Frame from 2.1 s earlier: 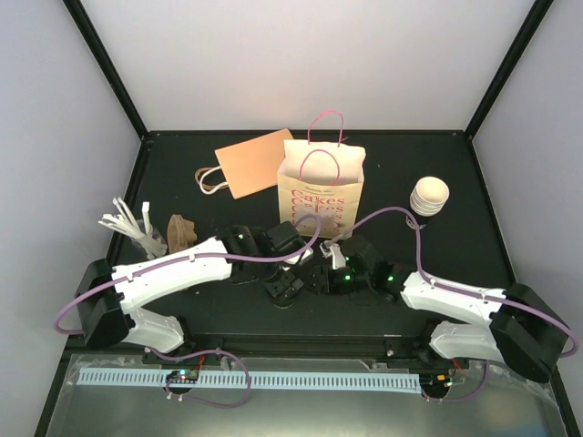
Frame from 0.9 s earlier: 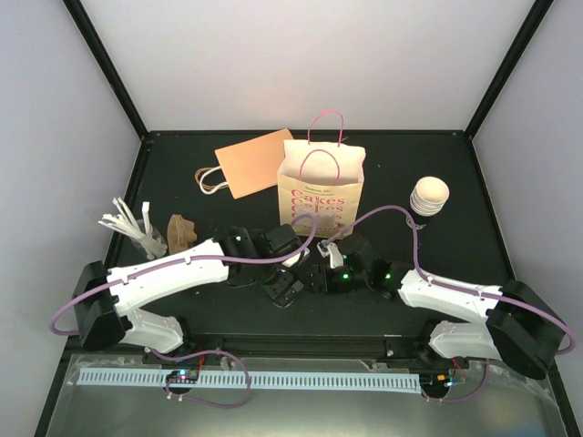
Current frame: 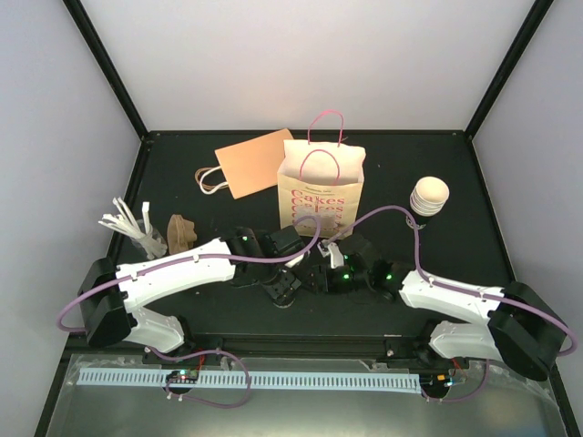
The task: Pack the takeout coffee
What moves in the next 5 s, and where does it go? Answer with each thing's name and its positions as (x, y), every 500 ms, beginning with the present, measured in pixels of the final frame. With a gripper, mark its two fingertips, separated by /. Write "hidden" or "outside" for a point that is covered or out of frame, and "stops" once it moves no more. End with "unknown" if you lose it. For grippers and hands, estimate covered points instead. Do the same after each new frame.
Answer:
black lidded coffee cup: (283, 290) (283, 290) (283, 290) (283, 290) (283, 290) (283, 290) (283, 290) (283, 290) (283, 290) (292, 283) (303, 276)
left gripper: (275, 300)/(295, 287) (275, 300)/(295, 287) (275, 300)/(295, 287) (275, 300)/(295, 287) (275, 300)/(295, 287) (275, 300)/(295, 287) (275, 300)/(295, 287) (276, 300)/(296, 287) (276, 300)/(296, 287) (286, 294)/(306, 281) (297, 288)/(318, 274)
right gripper: (300, 273)/(300, 288) (300, 275)/(300, 289) (305, 267)/(305, 280) (307, 259)/(307, 270) (305, 261)/(305, 272) (300, 263)/(301, 274) (300, 264)/(301, 275) (304, 265)/(305, 275) (308, 266)/(309, 276) (321, 265)/(322, 274) (336, 264)/(337, 273)

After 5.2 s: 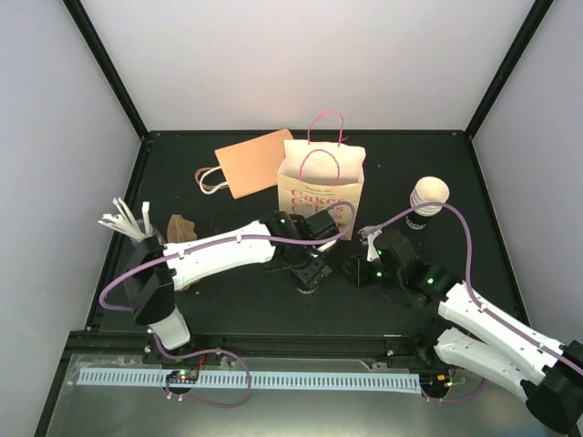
black lidded coffee cup: (306, 274) (306, 274) (306, 274) (306, 274) (306, 274) (306, 273) (305, 269) (303, 262) (301, 241) (307, 187) (356, 140)
left gripper: (301, 286)/(322, 272) (292, 278)/(310, 263) (257, 251)/(263, 234) (249, 251)/(254, 236) (247, 252)/(253, 237) (244, 252)/(251, 236) (241, 252)/(247, 235) (237, 251)/(243, 234) (236, 243)/(243, 225) (246, 212)/(250, 194) (282, 169)/(259, 153)
right gripper: (341, 263)/(342, 272) (329, 260)/(332, 272) (304, 262)/(316, 281) (292, 270)/(312, 285) (291, 271)/(312, 286) (292, 270)/(312, 285) (292, 265)/(312, 281) (293, 256)/(312, 274) (296, 237)/(314, 258) (311, 191)/(327, 209) (355, 153)/(372, 161)

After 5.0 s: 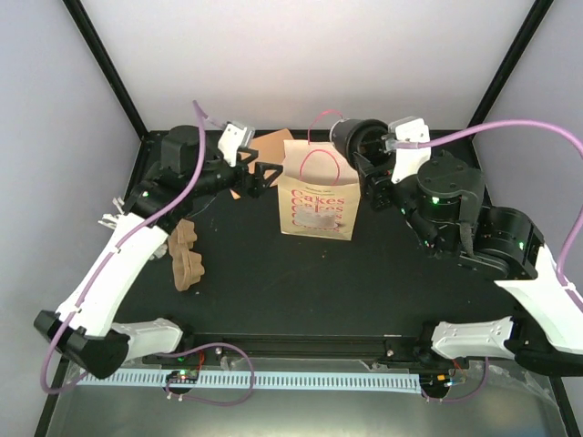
black lidded coffee cup: (356, 139) (368, 142) (372, 145) (368, 147) (368, 148) (362, 153) (339, 170) (319, 206) (317, 232) (319, 250) (322, 268)
Cakes paper bag with pink handles: (321, 189) (321, 189) (321, 189) (321, 189) (321, 189) (319, 196) (312, 220) (310, 249) (318, 265) (321, 275) (320, 277)
left gripper: (282, 168)/(259, 153) (302, 166)/(289, 153) (316, 166)/(310, 157) (314, 166)/(306, 155) (311, 161)/(302, 149) (311, 172)/(309, 168) (306, 206)/(304, 202) (307, 234)/(305, 230) (316, 256)/(314, 251) (320, 268)/(318, 263) (311, 259)/(313, 252)
right gripper: (355, 153)/(373, 161) (361, 155)/(379, 160) (363, 157)/(382, 160) (360, 157)/(379, 161) (360, 158)/(379, 162) (355, 162)/(373, 167) (331, 177)/(348, 186) (314, 213)/(330, 225) (312, 236)/(329, 248) (314, 250)/(331, 262) (315, 264)/(331, 278)

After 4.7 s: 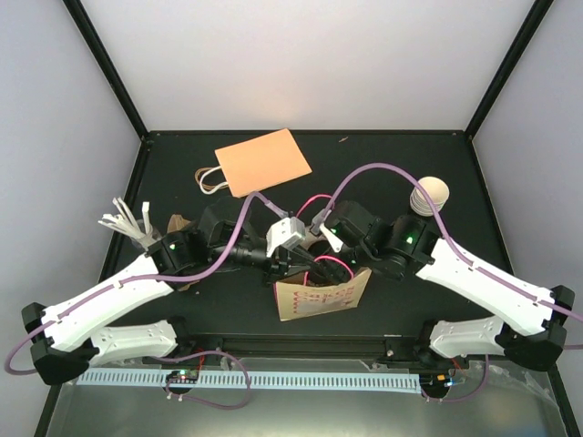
black lidded coffee cup: (321, 257) (322, 273) (324, 283) (323, 285) (317, 292) hidden hidden hidden hidden hidden hidden
Cakes paper bag with pink handles: (321, 275) (320, 278) (319, 281) (319, 281) (320, 277) (311, 293) (308, 285) (305, 278) (299, 271) (288, 269) (286, 273)
brown cardboard cup carrier: hidden hidden (313, 299) (313, 298) (312, 287) (311, 282) (312, 274) hidden hidden hidden hidden
left gripper: (320, 269)/(318, 264) (307, 253)/(310, 247) (301, 253)/(305, 246) (293, 262)/(299, 254) (280, 258)/(290, 247) (272, 272)/(276, 264) (276, 282)/(279, 275) (273, 287)/(276, 280) (269, 292)/(273, 285) (260, 297)/(263, 289) (256, 296)/(263, 288)
right gripper: (314, 255)/(331, 268) (315, 269)/(331, 283) (316, 278)/(331, 293) (315, 279)/(330, 295) (308, 285)/(322, 303) (305, 287)/(329, 293) (296, 285)/(321, 290) (293, 279)/(318, 283) (289, 274)/(314, 277) (280, 271)/(305, 272) (278, 273)/(303, 272)

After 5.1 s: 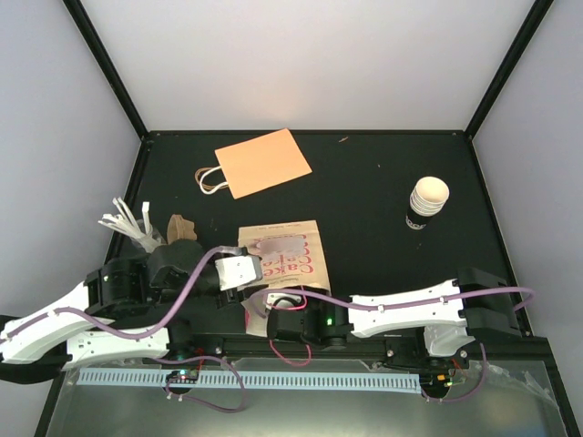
Cakes paper bag with pink handles: (284, 277) (285, 277) (285, 277) (285, 277) (285, 278) (285, 278) (285, 278) (285, 282) (290, 282) (297, 284) (300, 285)
left gripper: (258, 294)/(268, 285) (246, 241)/(256, 224) (251, 214)/(262, 201) (268, 205)/(279, 203) (273, 216)/(285, 215) (271, 224)/(282, 220) (273, 226)/(278, 224) (273, 230)/(278, 228) (274, 234)/(278, 232) (275, 240)/(281, 238) (277, 242)/(283, 239)

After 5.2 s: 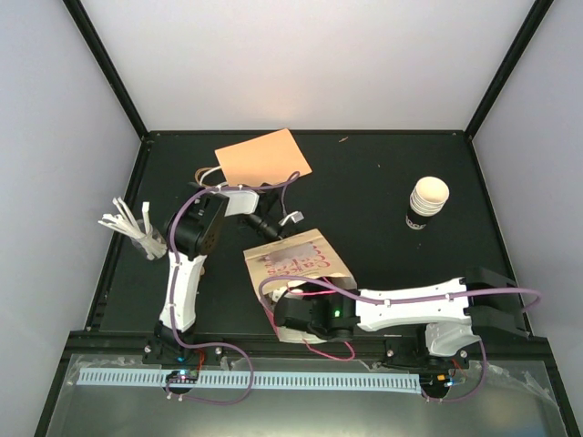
right gripper: (282, 276)/(307, 269) (281, 277)/(306, 271) (280, 279)/(305, 275) (284, 277)/(310, 273) (284, 276)/(311, 272) (284, 275)/(312, 272) (284, 274)/(312, 270) (284, 280)/(313, 276) (286, 287)/(315, 283) stops

